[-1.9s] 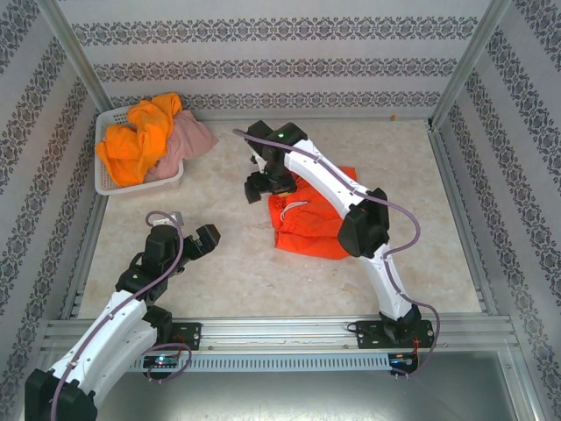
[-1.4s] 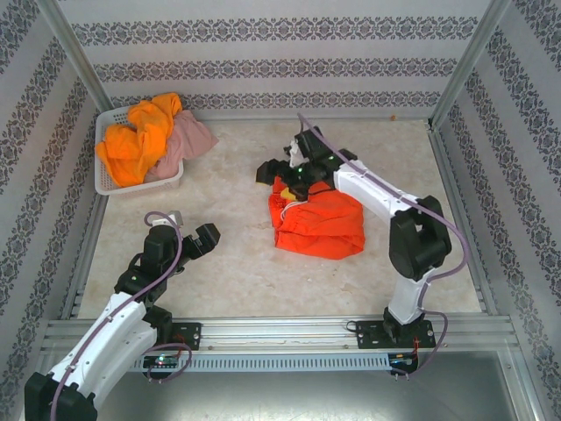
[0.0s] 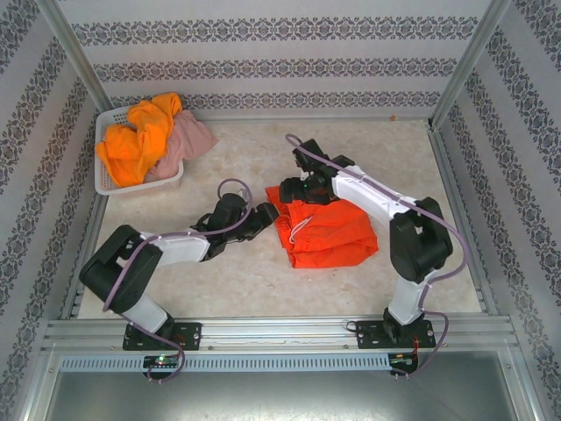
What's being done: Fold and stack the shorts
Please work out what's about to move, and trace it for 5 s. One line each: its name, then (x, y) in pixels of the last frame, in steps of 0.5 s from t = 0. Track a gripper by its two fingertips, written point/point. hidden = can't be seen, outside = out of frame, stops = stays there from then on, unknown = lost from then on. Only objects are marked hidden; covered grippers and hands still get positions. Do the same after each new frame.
red shorts: (323, 223) (323, 222) (323, 221) (323, 220) (322, 221) (317, 220) (318, 217) (321, 214) (368, 204) (413, 215) (422, 218)
robot's left gripper: (265, 223)/(277, 213) (274, 220)/(280, 215) (280, 211)/(280, 211) (290, 188)/(290, 188) (268, 200)/(277, 198) (215, 190)/(237, 182) (199, 195)/(222, 187) (189, 205)/(213, 195) (189, 208)/(213, 198) (189, 209)/(213, 198) (156, 182)/(185, 168)
robot's right gripper: (286, 198)/(311, 199) (282, 203)/(300, 203) (293, 204)/(294, 204) (307, 183)/(307, 183) (289, 192)/(289, 192) (259, 202)/(272, 208) (256, 197)/(278, 197) (274, 225)/(284, 220) (336, 213)/(345, 210) (379, 216)/(386, 215) (360, 195)/(386, 194)

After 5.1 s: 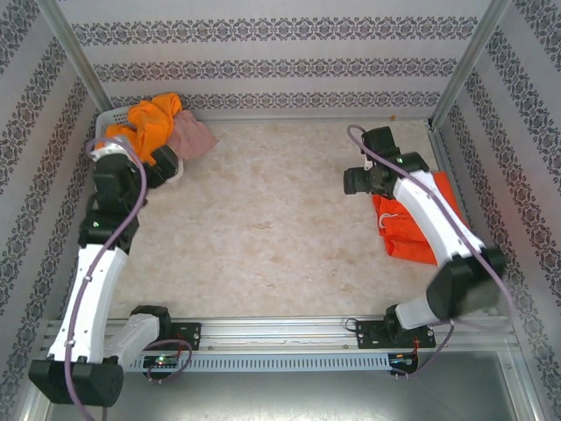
orange shorts: (139, 141) (139, 141) (140, 140) (129, 133) (188, 116) (270, 176) (296, 218) (296, 219) (296, 219) (296, 222) (290, 213)
robot's left gripper: (138, 168)/(167, 152) (135, 151)/(152, 134) (154, 141)/(156, 140) (102, 77)/(102, 77) (162, 39)/(162, 39) (261, 131)/(269, 137) (243, 180)/(268, 199) (251, 231)/(275, 242) (276, 166)/(305, 177) (293, 178)/(315, 186) (279, 213)/(282, 216)
robot's right gripper: (354, 185)/(382, 184) (347, 202)/(378, 203) (354, 204)/(385, 207) (354, 203)/(381, 211) (348, 203)/(372, 210) (353, 198)/(378, 205) (338, 208)/(364, 217) (335, 212)/(362, 219) (348, 208)/(376, 218) (352, 214)/(379, 225) (347, 224)/(375, 236)

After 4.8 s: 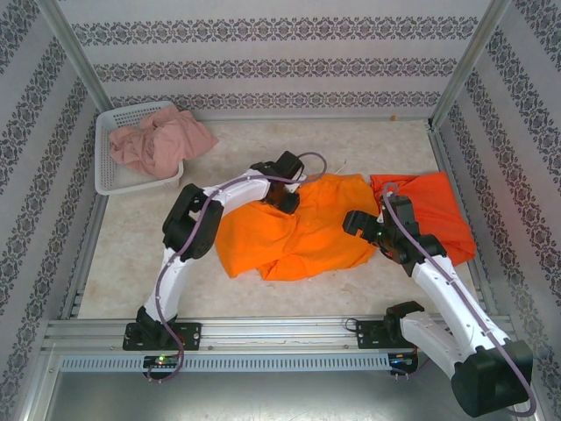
orange shorts: (296, 225) (282, 195) (267, 165) (259, 168) (263, 180) (263, 180) (265, 181) (278, 190) (288, 200) stops
robot's left gripper: (286, 204)/(291, 207) (274, 208)/(275, 209) (258, 88)/(258, 88) (291, 198)/(307, 227) (211, 160)/(244, 165) (192, 195)/(222, 190) (188, 203)/(217, 196) (189, 206)/(216, 197) (207, 233)/(225, 222) (223, 230)/(234, 222) (237, 224)/(237, 224)
robot's right gripper: (350, 220)/(377, 232) (343, 231)/(369, 242) (344, 186)/(368, 199) (355, 187)/(380, 201) (307, 213)/(335, 216) (254, 215)/(283, 209) (273, 221)/(276, 219) (334, 198)/(335, 198) (359, 234)/(360, 234) stops

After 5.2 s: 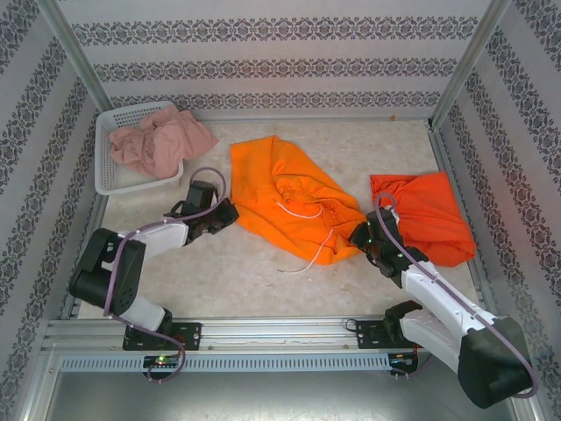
orange shorts: (289, 202) (285, 175) (281, 157) (284, 195) (286, 205) (286, 205) (286, 202) (279, 195) (273, 197) stops
robot's left gripper: (236, 213)/(236, 213) (203, 91)/(203, 91) (182, 101)/(182, 101) (189, 235)/(202, 230) (208, 216)/(230, 208) (218, 235)/(241, 226) (219, 232)/(240, 223) (205, 240)/(227, 229) (194, 243)/(218, 230) (180, 265)/(201, 247) (185, 285)/(198, 271)
robot's right gripper: (357, 231)/(358, 231) (341, 139)/(341, 139) (364, 135)/(364, 135) (361, 219)/(371, 227) (342, 178)/(367, 187) (340, 169)/(356, 176) (345, 167)/(345, 167) (364, 146)/(365, 146) (355, 148)/(366, 162) (332, 153)/(350, 168) (333, 181)/(356, 186)

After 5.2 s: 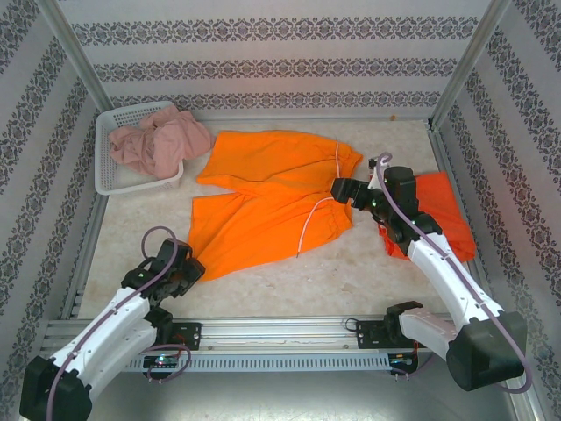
orange shorts: (272, 198) (271, 193) (269, 192) (269, 192) (268, 190) (261, 193) (256, 172) (256, 182) (256, 191) (256, 196) (259, 191)
robot's left gripper: (190, 280)/(199, 270) (193, 251)/(193, 251) (181, 235)/(181, 235) (180, 239)/(180, 239) (177, 233)/(177, 233) (166, 212)/(166, 212) (179, 126)/(179, 126) (144, 51)/(144, 51) (174, 191)/(174, 191) (173, 146)/(173, 146) (205, 124)/(205, 124)
robot's right gripper: (335, 183)/(358, 187) (317, 212)/(341, 198) (333, 247)/(337, 224) (332, 237)/(333, 226) (331, 227)/(331, 226) (334, 217)/(334, 217) (331, 148)/(331, 148) (366, 73)/(366, 73) (352, 188)/(352, 188) (346, 220)/(346, 220) (354, 217)/(354, 217)

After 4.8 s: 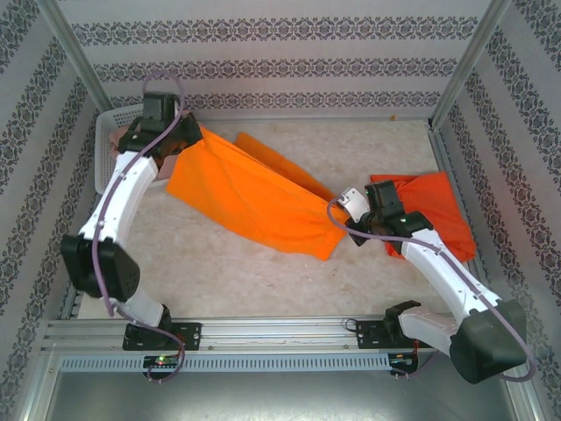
orange shorts: (257, 193) (263, 189) (269, 189) (268, 195) (265, 201) (259, 208) (251, 213) stops
robot's left gripper: (193, 130)/(193, 130) (217, 120)/(217, 120) (207, 117)/(230, 105) (222, 156)/(245, 144) (221, 197)/(243, 185) (201, 230)/(222, 214) (186, 218)/(208, 201) (176, 236)/(196, 216) (236, 183)/(252, 178) (311, 211)/(317, 211) (299, 228)/(303, 228)
robot's right gripper: (350, 222)/(350, 222) (356, 214)/(357, 214) (357, 201)/(382, 194) (299, 201)/(325, 201) (304, 222)/(328, 228) (308, 217)/(331, 221) (311, 189)/(333, 200) (311, 192)/(331, 204) (330, 183)/(354, 191) (336, 207)/(357, 217) (323, 217)/(340, 224)

